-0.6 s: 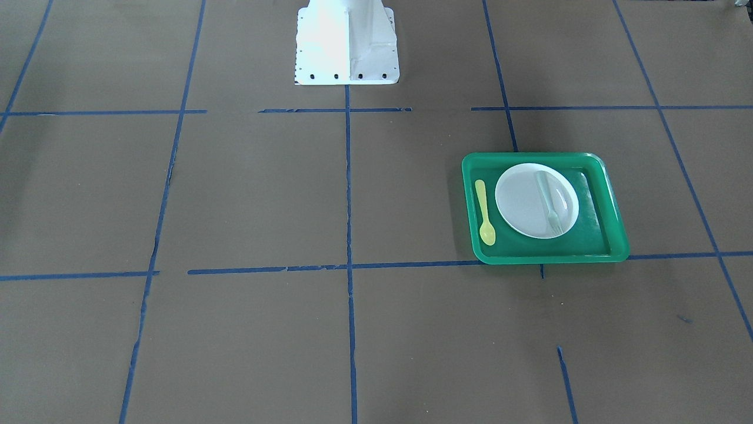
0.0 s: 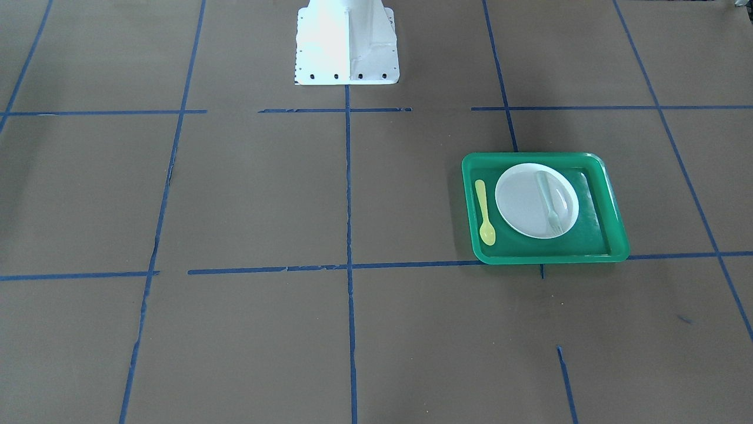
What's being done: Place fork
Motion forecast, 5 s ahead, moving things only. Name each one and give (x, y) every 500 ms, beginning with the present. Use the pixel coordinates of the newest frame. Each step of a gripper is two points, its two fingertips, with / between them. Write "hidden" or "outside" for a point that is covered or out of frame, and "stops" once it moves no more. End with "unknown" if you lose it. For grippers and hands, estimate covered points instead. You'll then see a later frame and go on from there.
pale green plastic fork: (549, 201) (549, 201) (549, 201) (549, 201) (549, 201) (549, 201) (549, 201) (550, 201) (556, 198) (562, 195) (574, 196)
robot's left gripper: outside outside (681, 160)/(636, 154) (602, 189)/(563, 186) (572, 194)/(535, 194) (564, 199)/(531, 199) (562, 198)/(530, 197) (555, 197)/(533, 197) (548, 197)/(540, 197) (543, 186)/(535, 186) (591, 184)/(583, 184)

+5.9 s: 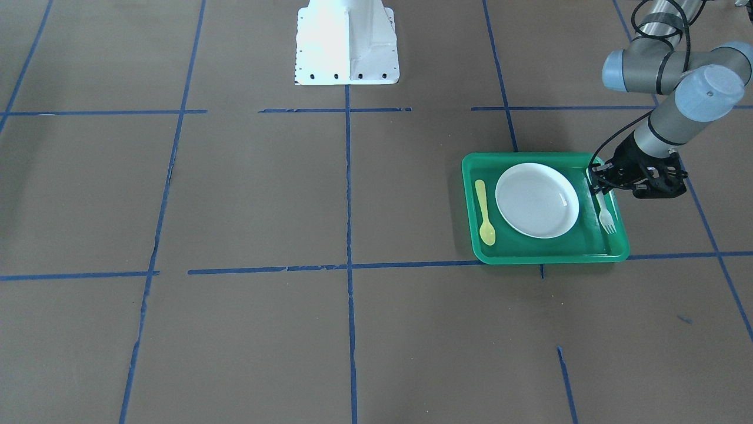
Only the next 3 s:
robot's left gripper: (598, 195)/(590, 195) (598, 195)/(588, 195) (618, 192)/(585, 191) (722, 190)/(679, 185) outside outside outside

